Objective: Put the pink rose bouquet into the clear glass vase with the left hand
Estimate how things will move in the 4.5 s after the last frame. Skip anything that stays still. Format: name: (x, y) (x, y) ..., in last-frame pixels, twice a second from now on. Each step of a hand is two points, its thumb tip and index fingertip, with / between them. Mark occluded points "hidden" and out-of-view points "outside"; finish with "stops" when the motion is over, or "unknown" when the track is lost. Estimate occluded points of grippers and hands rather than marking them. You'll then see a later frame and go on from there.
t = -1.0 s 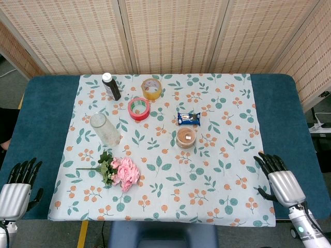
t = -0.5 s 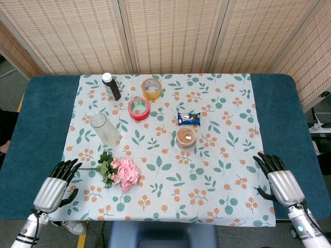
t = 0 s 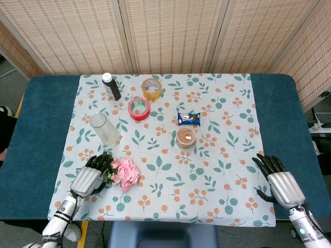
pink rose bouquet: (117, 171) (117, 174) (112, 173) (83, 151) (58, 102) (72, 87) (89, 99) (99, 108) (102, 114) (102, 114)
left robot hand: (105, 183)/(112, 159) (112, 184)/(119, 165) (108, 183)/(113, 165) (82, 167)/(85, 155) (67, 121)/(71, 110) (81, 104)/(85, 93) (94, 114)/(94, 90) (101, 126)/(94, 85) (102, 131)/(91, 96) (98, 129)/(85, 101)
right robot hand: (257, 190)/(252, 158) (258, 190)/(254, 157) (258, 190)/(254, 157) (259, 190)/(254, 158) (259, 188)/(256, 156) (260, 187)/(258, 154) stops

